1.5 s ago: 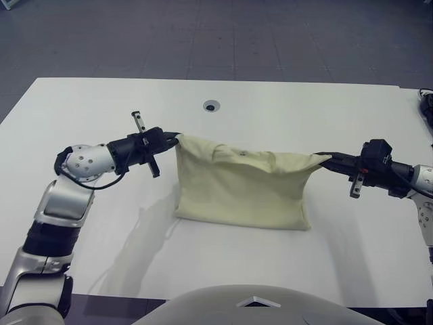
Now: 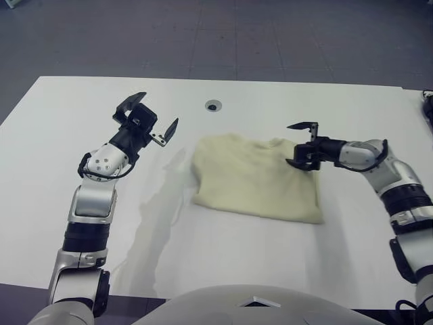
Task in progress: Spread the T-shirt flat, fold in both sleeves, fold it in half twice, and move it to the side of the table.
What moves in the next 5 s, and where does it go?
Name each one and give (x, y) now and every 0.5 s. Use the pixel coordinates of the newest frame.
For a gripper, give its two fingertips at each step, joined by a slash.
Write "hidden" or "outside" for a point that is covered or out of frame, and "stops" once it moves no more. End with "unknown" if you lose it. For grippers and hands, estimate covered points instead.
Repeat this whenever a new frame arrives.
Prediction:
pale yellow T-shirt: (256, 179) (248, 202) (243, 213) (241, 207) (239, 200) (238, 199) (238, 199) (234, 213) (238, 235) (238, 225) (234, 211)
left gripper: (147, 93)/(178, 118) (147, 94)/(182, 122) (157, 114)/(187, 145) (181, 164)/(195, 196) (205, 214)/(203, 248) (214, 239)/(208, 260) (212, 251)/(209, 260) (201, 269)/(199, 274) (184, 289)/(182, 293) (185, 229)/(183, 235) (189, 176)/(188, 183)
right gripper: (287, 127)/(286, 160) (266, 171)/(273, 207) (262, 198)/(273, 236) (282, 200)/(293, 237) (303, 201)/(313, 237) (291, 217)/(300, 243) (280, 233)/(289, 245) (280, 250)/(287, 258) (300, 272)/(307, 285) (291, 224)/(293, 236) (279, 180)/(278, 191)

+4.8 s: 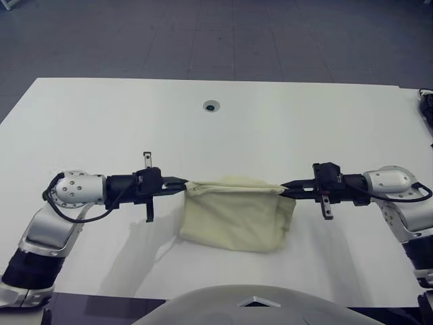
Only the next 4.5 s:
pale yellow T-shirt: (237, 214) (229, 207) (229, 207) (242, 199) (310, 185) (334, 201) (336, 202) (349, 204) (367, 207) (370, 208)
left gripper: (189, 181)/(187, 188) (189, 170)/(189, 177) (162, 127)/(178, 143) (113, 99)/(156, 117) (123, 113)/(168, 131) (133, 135)/(178, 149) (139, 136)/(182, 149) (143, 137)/(185, 151) (146, 137)/(188, 149) (153, 128)/(194, 136)
right gripper: (280, 185)/(279, 194) (278, 173)/(277, 185) (257, 148)/(252, 178) (233, 162)/(237, 196) (325, 154)/(305, 181) (388, 186)/(340, 191) (385, 154)/(338, 162) (372, 135)/(333, 153) (381, 140)/(341, 153) (346, 121)/(304, 125)

